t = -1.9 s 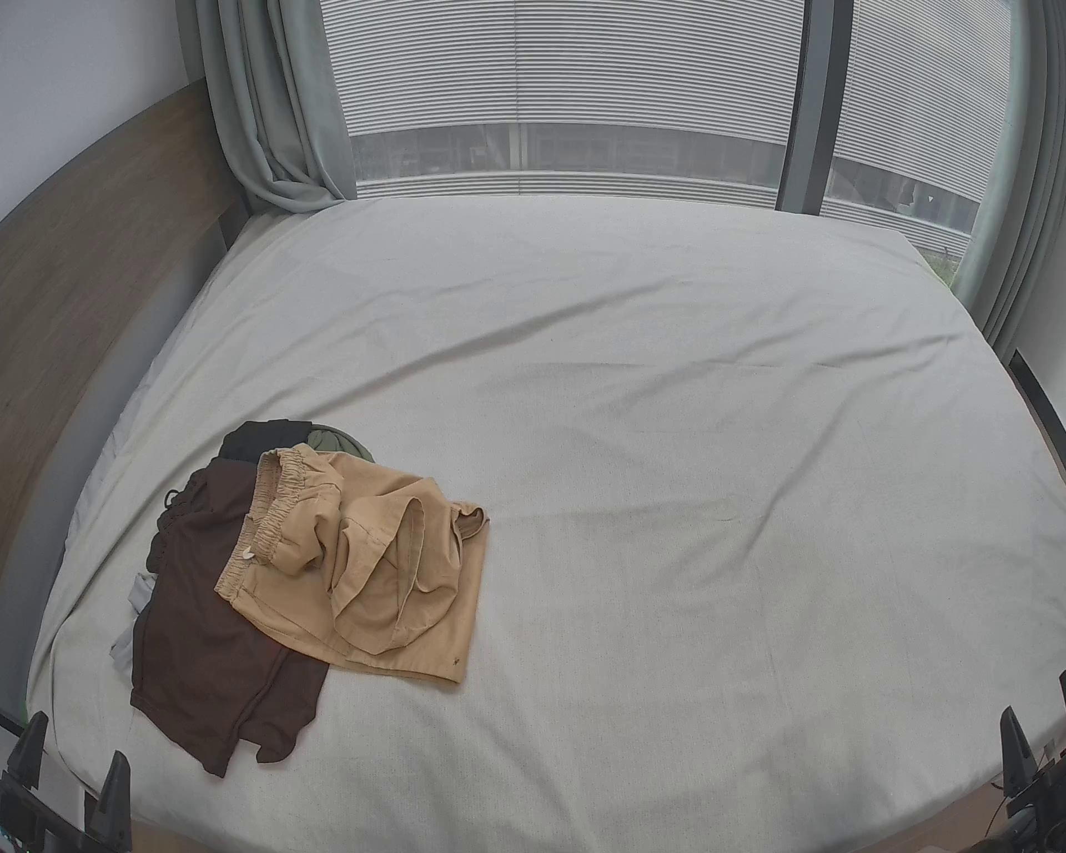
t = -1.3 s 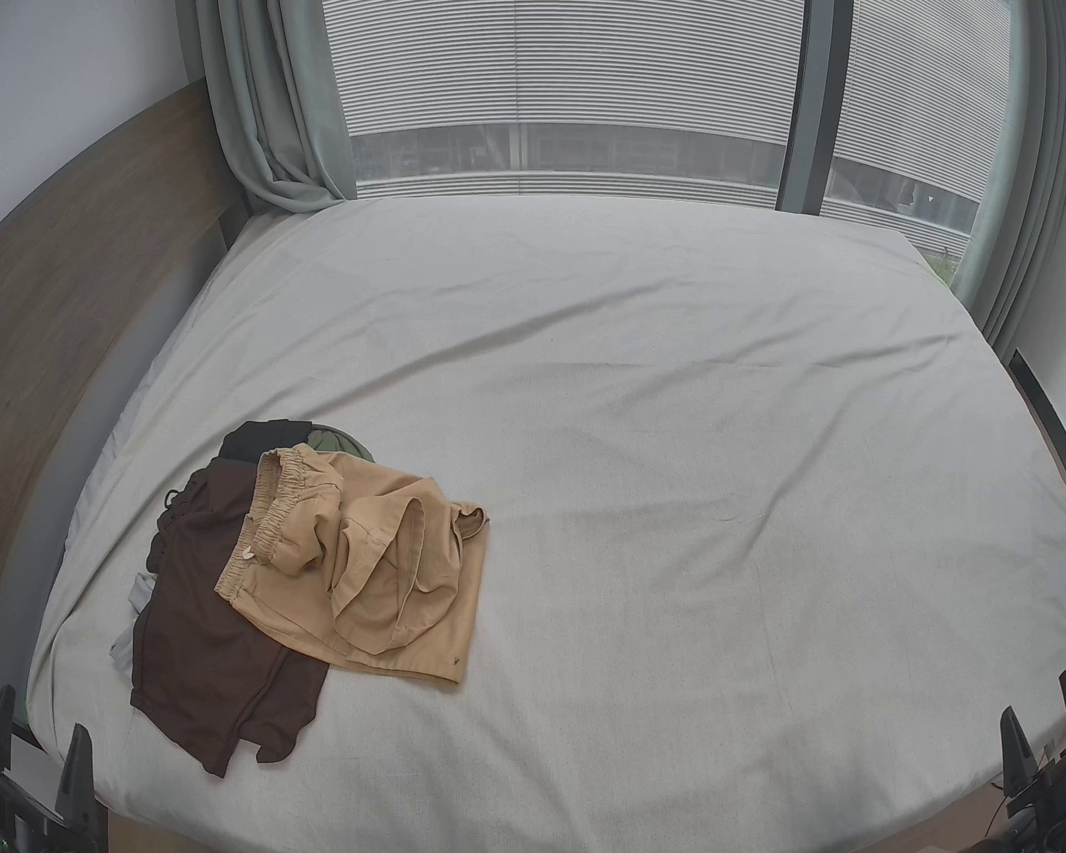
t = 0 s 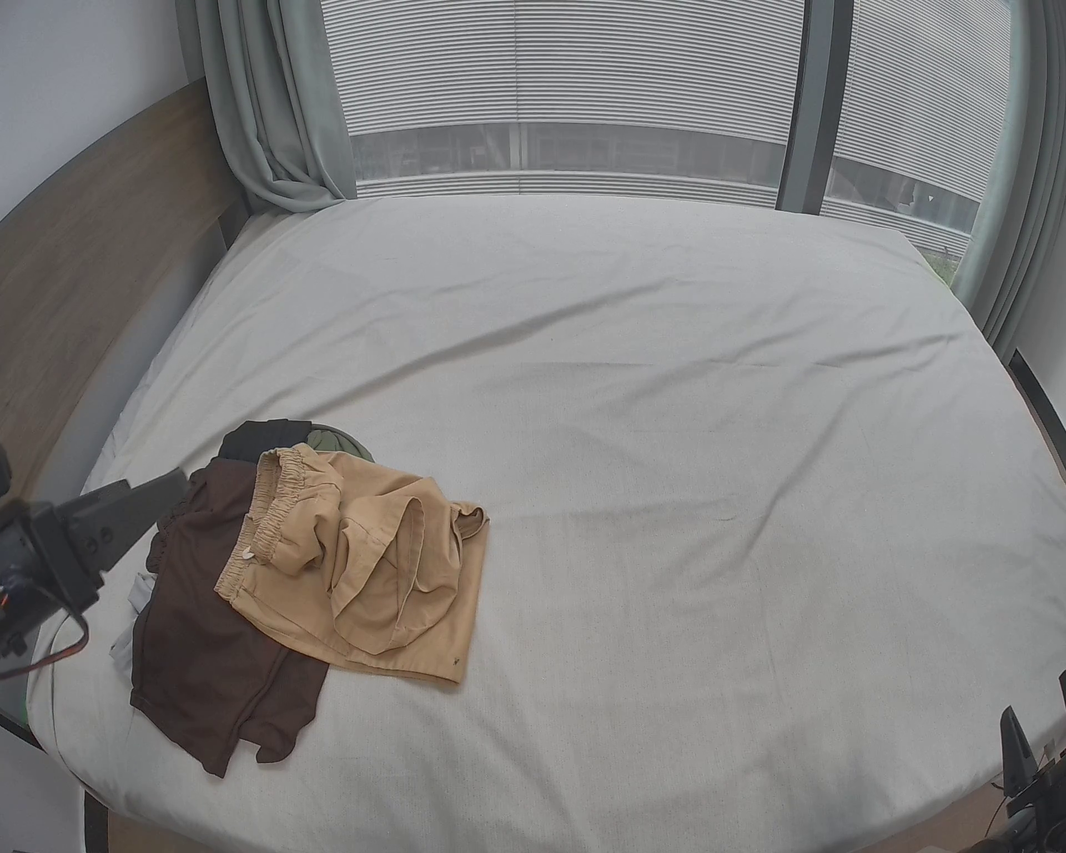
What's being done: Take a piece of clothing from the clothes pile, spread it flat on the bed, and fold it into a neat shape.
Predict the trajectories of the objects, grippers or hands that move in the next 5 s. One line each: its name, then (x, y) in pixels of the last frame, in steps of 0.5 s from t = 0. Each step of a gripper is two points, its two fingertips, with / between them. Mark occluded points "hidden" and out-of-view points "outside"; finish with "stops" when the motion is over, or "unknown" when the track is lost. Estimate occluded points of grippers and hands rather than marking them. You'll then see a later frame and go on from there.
robot's left gripper: (123, 483)/(175, 476) (200, 473)/(261, 451) (218, 486)/(271, 463) (224, 491)/(267, 466) (231, 505)/(269, 477) (248, 505)/(284, 478) (279, 505)/(315, 477) (295, 500)/(324, 465) (312, 504)/(341, 473) (325, 504)/(357, 475) (344, 499)/(346, 497)

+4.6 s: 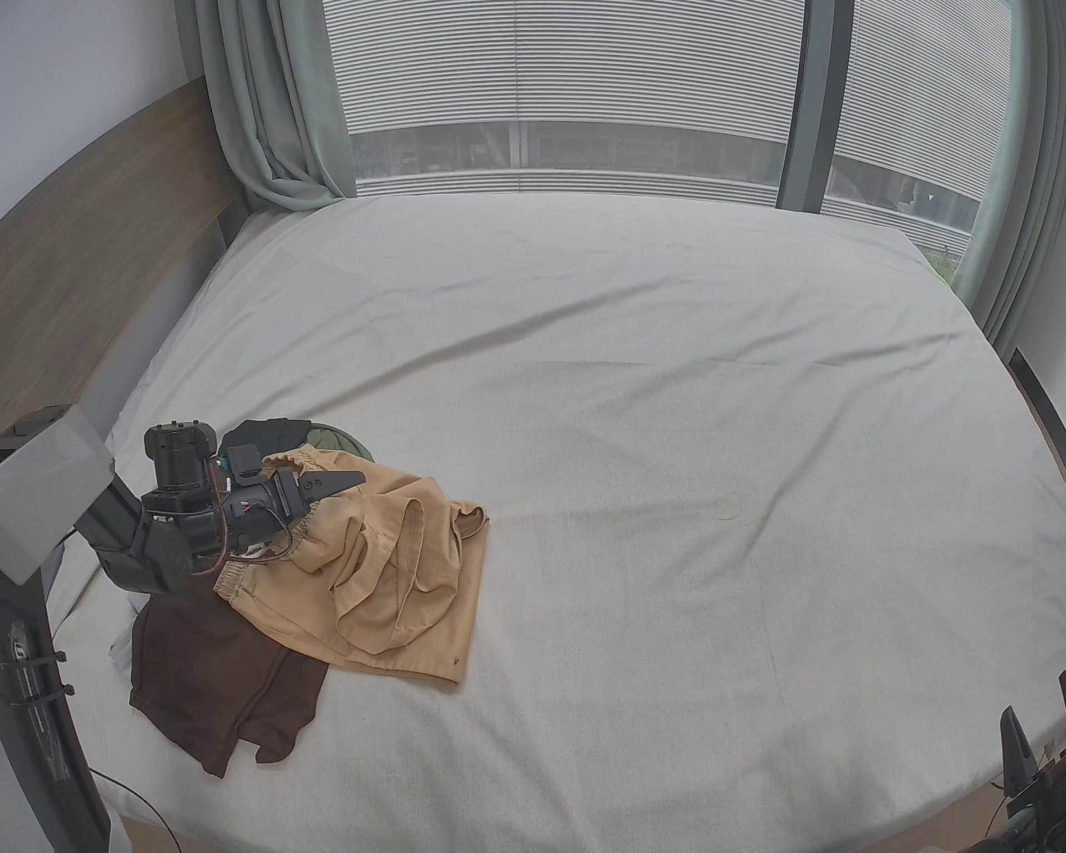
tan drawstring trousers: (365, 563) (364, 561) (363, 558) (372, 555) (386, 552) (414, 547) (445, 546) (482, 538) (532, 526) (600, 525) (677, 537)
robot's left gripper: (328, 505)/(360, 477) (343, 501)/(345, 499) (320, 460)/(321, 458) (315, 446)/(317, 444) (322, 412)/(322, 408) (367, 367)/(366, 361) (415, 354)/(414, 348) (456, 320)/(455, 313) (523, 280)/(523, 272) (624, 263)/(625, 254) (746, 269)/(748, 259)

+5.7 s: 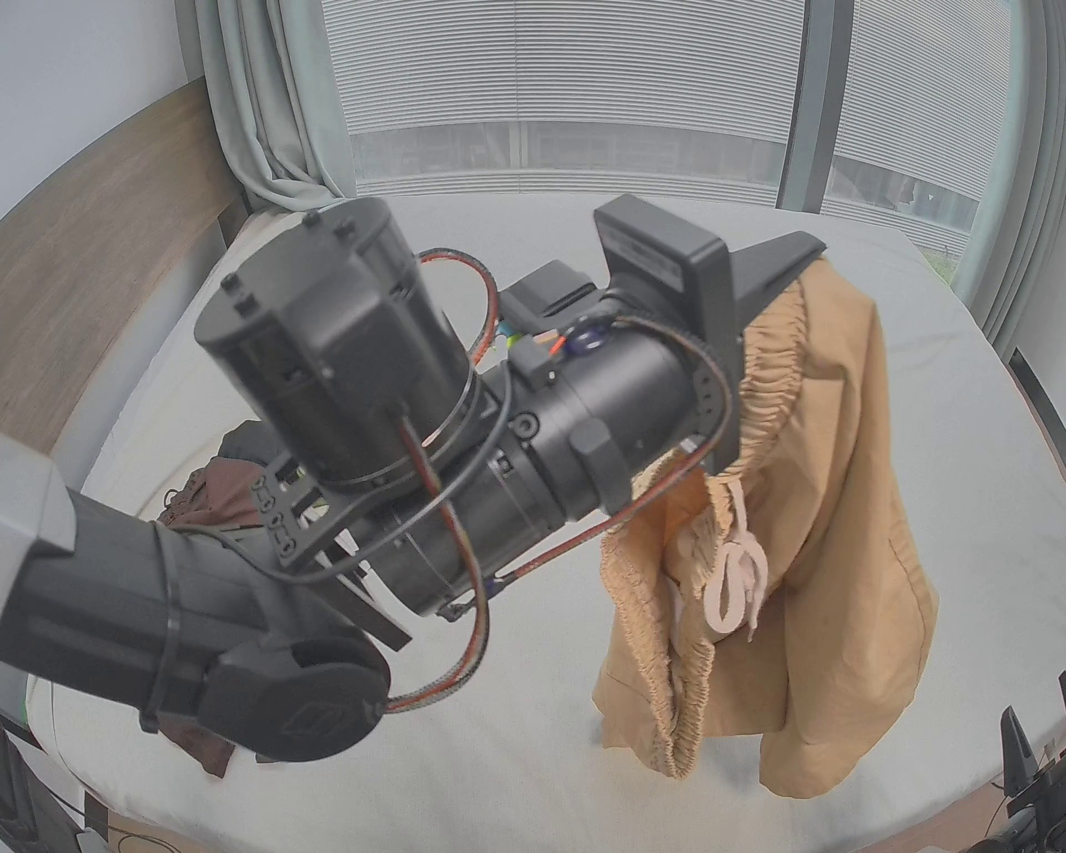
tan drawstring trousers: (768, 541) (625, 545) (552, 564) (540, 588) (540, 596) (540, 595) stops
robot's left gripper: (815, 249)/(815, 237) (599, 324)/(598, 316) (492, 426)/(492, 421) (455, 483)/(457, 480) (447, 524)/(449, 521) (447, 512)/(448, 509) (447, 506)/(449, 503) (447, 503)/(449, 500) (437, 491)/(439, 488) stops
robot's right gripper: (1012, 704)/(1065, 671) (1012, 704)/(1065, 671) (1012, 704)/(1065, 671) (1011, 705)/(1064, 671) (1011, 705)/(1065, 670) (1053, 665)/outside (1025, 607)/(1049, 581) (941, 474)/(971, 469) (814, 527)/(862, 524) (763, 578)/(812, 584) (727, 618)/(779, 622)

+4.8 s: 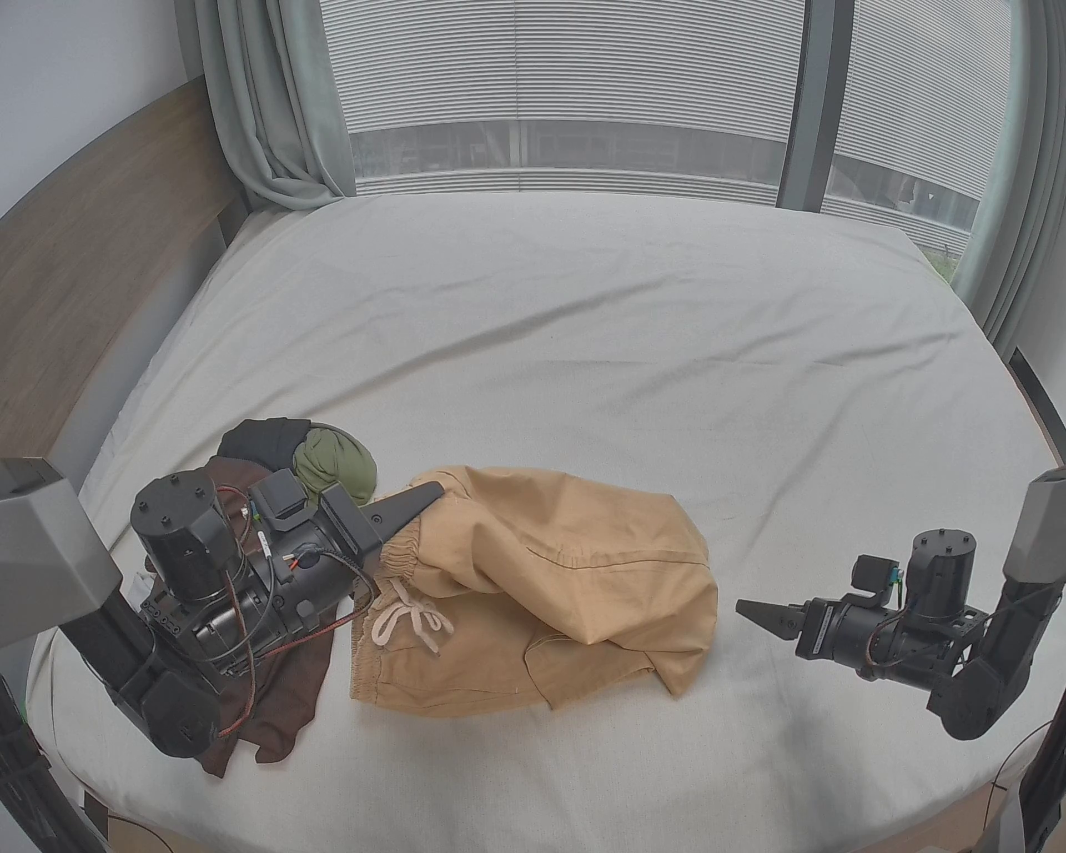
tan drawstring trousers: (536, 588) (536, 588) (536, 588) (533, 589) (527, 597) (523, 605) stops
robot's left gripper: (436, 491)/(437, 487) (435, 490)/(437, 487) (435, 490)/(437, 487) (432, 489)/(433, 485) (419, 493)/(421, 489) (415, 517)/(417, 514) stops
robot's right gripper: (742, 600)/(792, 604) (706, 623)/(757, 633) (679, 611)/(730, 621) (691, 612)/(702, 615) (692, 613)/(694, 614) (665, 677)/(668, 677) (662, 659)/(714, 661) (652, 639)/(703, 646) (651, 606)/(698, 620) (644, 589)/(690, 605) (647, 590)/(674, 599)

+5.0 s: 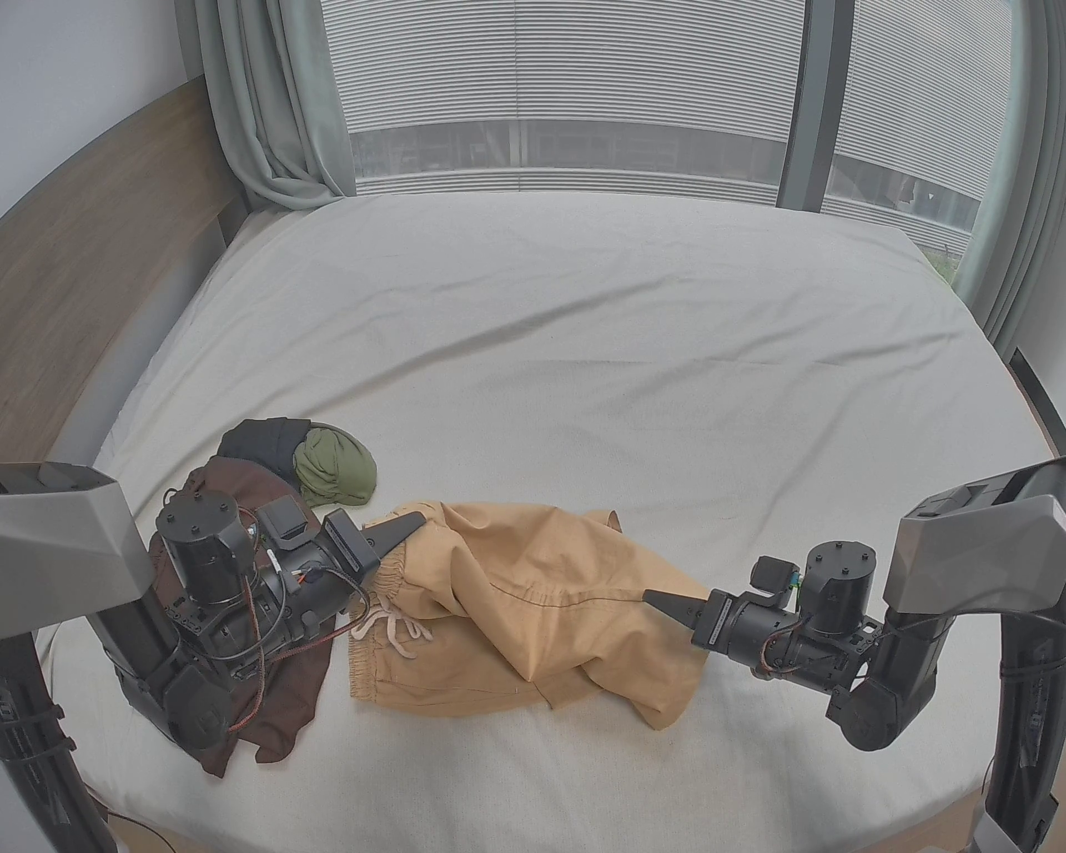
tan drawstring trousers: (521, 610) (526, 601) (533, 591) (543, 579) (550, 572) (556, 567) (561, 561) (563, 555) (563, 548) stops
robot's left gripper: (418, 520)/(420, 517) (418, 511)/(420, 508) (418, 475)/(420, 472) (411, 458)/(412, 455) (406, 453)/(408, 451) (403, 455)/(405, 454) (390, 467)/(394, 468) (368, 454)/(372, 454) (357, 451)/(360, 451) (349, 442)/(353, 442) (348, 437)/(351, 437)
robot's right gripper: (647, 590)/(674, 599) (666, 587)/(668, 588) (700, 566)/(703, 567) (731, 530)/(733, 530) (745, 495)/(747, 495) (771, 479)/(772, 479) (792, 467)/(793, 467) (810, 458)/(811, 459) (828, 450)/(829, 450) (839, 437)/(839, 438) (836, 436)/(837, 437)

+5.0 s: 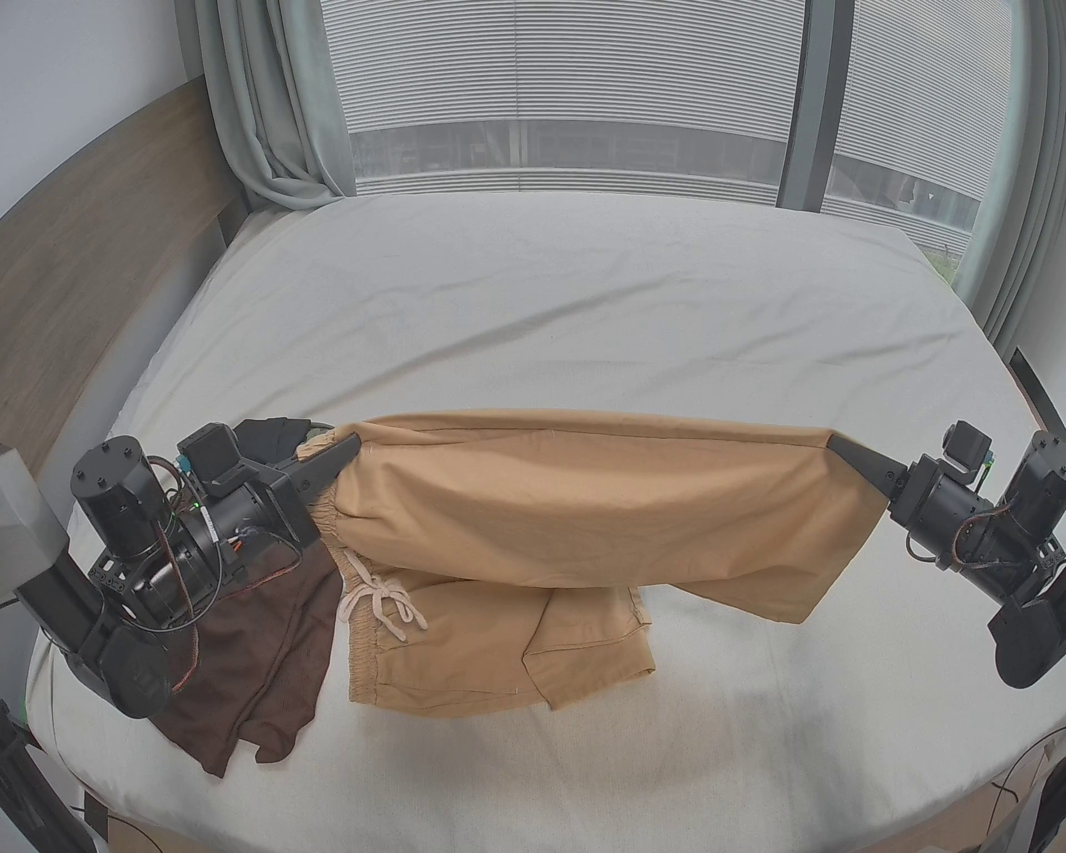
tan drawstring trousers: (565, 541) (562, 539) (556, 530) (548, 527) (543, 530) (541, 531) (540, 534) (531, 542) (519, 558) stops
robot's left gripper: (348, 437)/(351, 437) (344, 439)/(348, 440) (344, 422)/(348, 423) (351, 423)/(354, 422) (364, 424)/(367, 423) (368, 412)/(372, 412) (375, 420)/(378, 420) (374, 414)/(386, 412) (359, 428)/(410, 414) (337, 466)/(388, 451) (334, 516)/(386, 515)
robot's right gripper: (836, 436)/(837, 437) (837, 430)/(838, 431) (819, 412)/(820, 413) (793, 390)/(794, 391) (771, 391)/(772, 391) (751, 390)/(752, 391) (745, 396)/(746, 397) (734, 383)/(750, 391) (728, 425)/(761, 437) (695, 502)/(737, 507) (640, 561)/(690, 560)

